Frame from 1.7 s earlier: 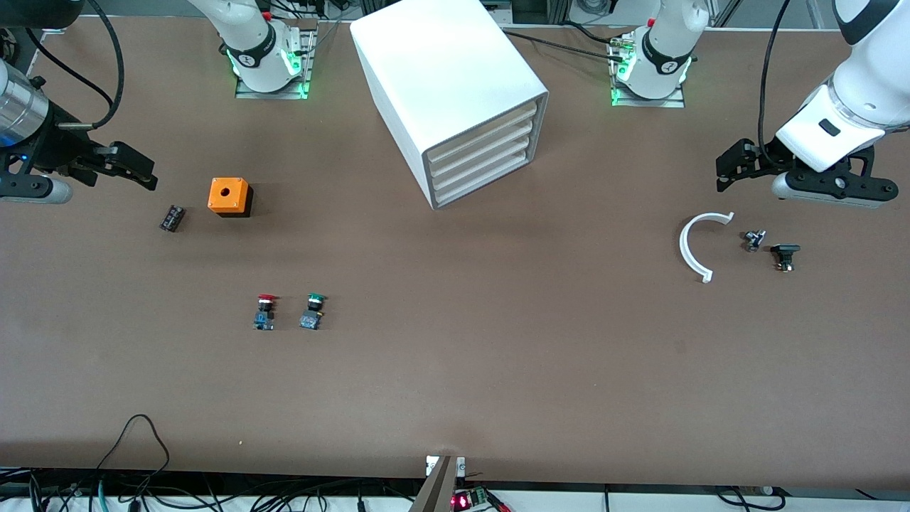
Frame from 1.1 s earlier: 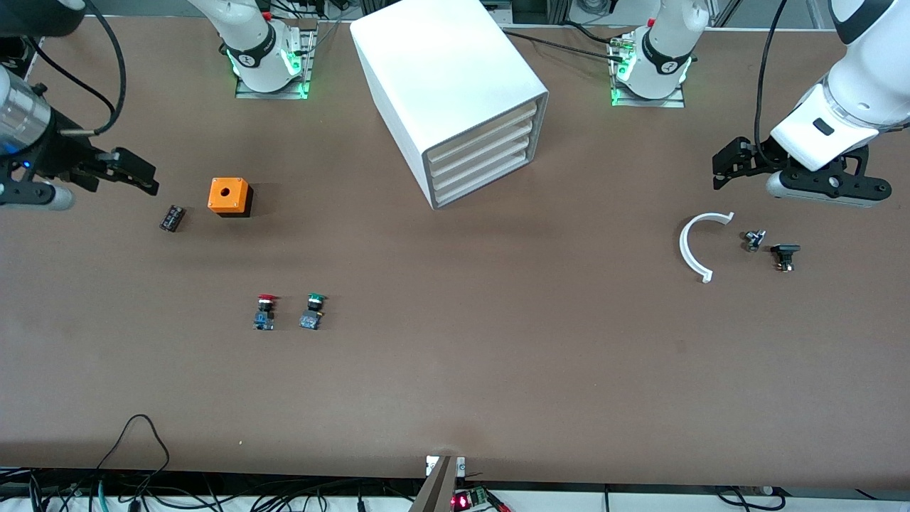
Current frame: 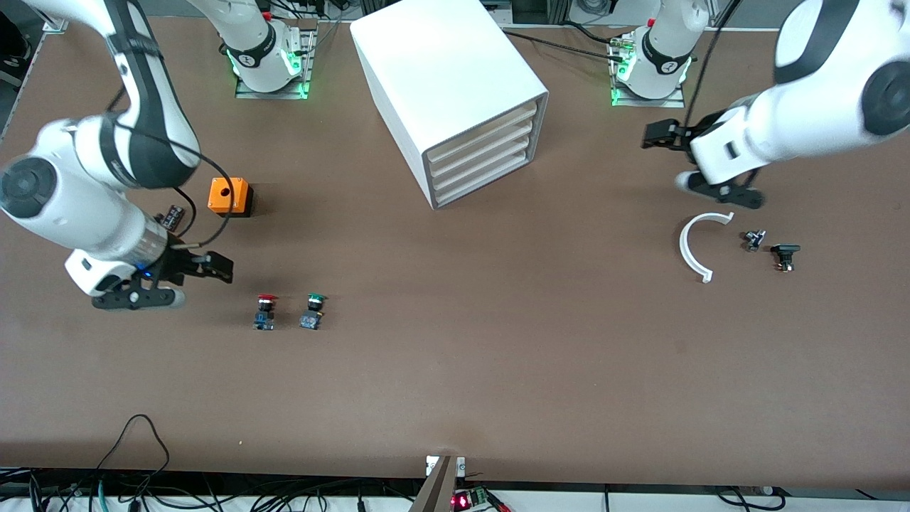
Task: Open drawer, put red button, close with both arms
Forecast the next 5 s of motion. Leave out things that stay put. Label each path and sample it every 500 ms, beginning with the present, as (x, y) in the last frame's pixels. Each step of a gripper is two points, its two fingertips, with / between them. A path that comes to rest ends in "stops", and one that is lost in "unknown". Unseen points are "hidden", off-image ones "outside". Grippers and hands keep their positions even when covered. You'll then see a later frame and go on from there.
red push button: (264, 311) (264, 311) (264, 311) (264, 311) (264, 311) (254, 309) (238, 297) (233, 275) (264, 251) (328, 235) (409, 219)
white drawer: (459, 105) (459, 105) (459, 105) (459, 105) (459, 105) (459, 105) (459, 105) (460, 108) (475, 137) (493, 170) (496, 175)
robot's left gripper: (642, 142)/(686, 156) (577, 143)/(603, 159) (525, 160)/(539, 180) (516, 150)/(526, 169) (502, 137)/(507, 152) (500, 134)/(503, 148) (497, 138)/(499, 142) (497, 138)/(498, 142) (513, 165)/(515, 170) (538, 208)/(540, 212) (586, 211)/(596, 235)
robot's right gripper: (183, 282)/(228, 281) (216, 309)/(256, 307) (239, 321)/(276, 319) (248, 327)/(275, 325) (256, 327)/(269, 327) (247, 325)/(261, 324) (231, 316)/(246, 315) (221, 291)/(238, 291) (248, 267)/(265, 270) (313, 249)/(329, 257) (396, 234)/(408, 245)

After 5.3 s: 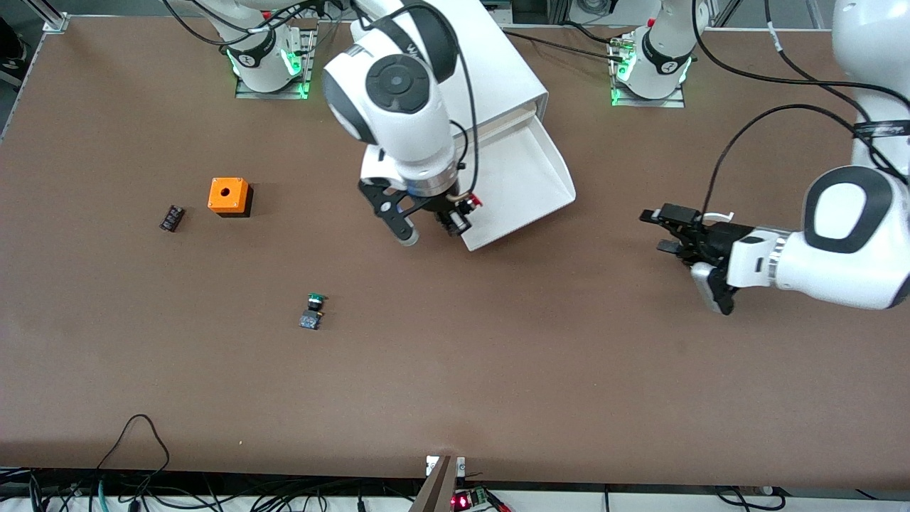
red push button: (458, 206) (501, 195) (513, 199) (514, 202) (514, 206) (515, 209) (515, 209) (515, 209) (513, 206) (491, 169) hidden
white drawer: (496, 175) (496, 175) (496, 175) (496, 175) (496, 175) (496, 175) (496, 175) (496, 175) (494, 171) (472, 129) (459, 105)
robot's left gripper: (638, 215)/(653, 243) (702, 208)/(732, 236) (744, 216)/(791, 245) (742, 227)/(795, 255) (742, 232)/(797, 256) (706, 226)/(757, 231) (613, 265)/(657, 259) (532, 256)/(570, 243) (511, 236)/(548, 223) (486, 191)/(523, 179) (472, 164)/(509, 153)
robot's right gripper: (440, 221)/(451, 233) (493, 199)/(501, 211) (499, 206)/(506, 217) (497, 207)/(506, 222) (476, 213)/(495, 247) (414, 228)/(442, 261) (329, 254)/(368, 279) (242, 264)/(287, 280) (159, 238)/(208, 246) (114, 193)/(165, 198) (109, 172)/(163, 178)

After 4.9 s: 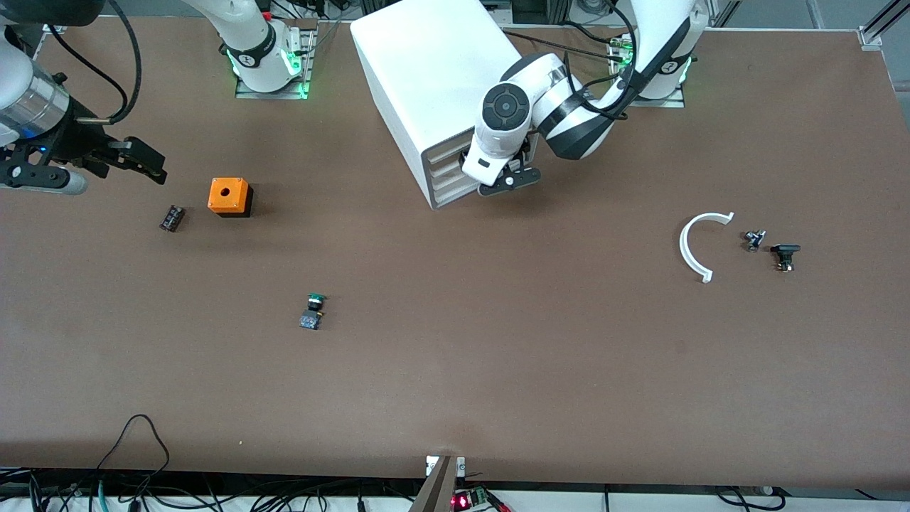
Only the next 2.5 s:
robot's left gripper: (474, 166)/(510, 155) (475, 166)/(512, 155) (525, 206)/(569, 198) (635, 235)/(688, 242) (717, 215)/(774, 223) (720, 195)/(777, 202)
robot's right gripper: (107, 174)/(161, 179) (103, 168)/(158, 175) (94, 169)/(150, 174) (90, 168)/(146, 175) (101, 168)/(156, 172) (97, 173)/(153, 175)

